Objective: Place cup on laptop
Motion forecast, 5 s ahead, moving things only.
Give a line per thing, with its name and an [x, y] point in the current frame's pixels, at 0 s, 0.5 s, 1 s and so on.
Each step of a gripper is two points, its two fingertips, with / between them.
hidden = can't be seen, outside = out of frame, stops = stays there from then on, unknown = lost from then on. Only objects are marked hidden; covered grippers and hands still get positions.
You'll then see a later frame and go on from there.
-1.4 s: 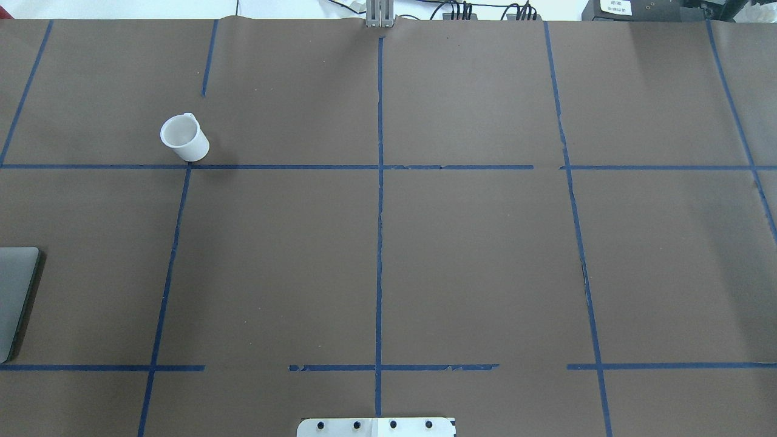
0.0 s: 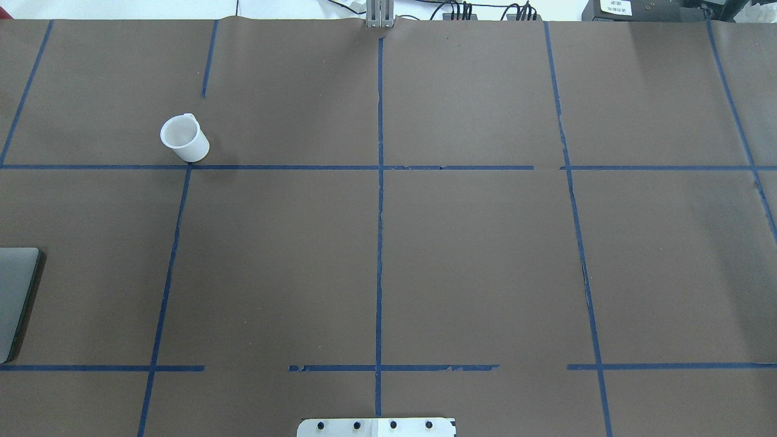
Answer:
white cup: [185, 137] [185, 137] [185, 137] [185, 137] [185, 138] [166, 129] [76, 177] hidden hidden hidden hidden
robot's left gripper: outside [83, 99]/[127, 98] [147, 108]/[189, 103] [172, 123]/[213, 121] [187, 129]/[207, 128] [184, 116]/[191, 116] [105, 149]/[112, 149] outside outside outside outside

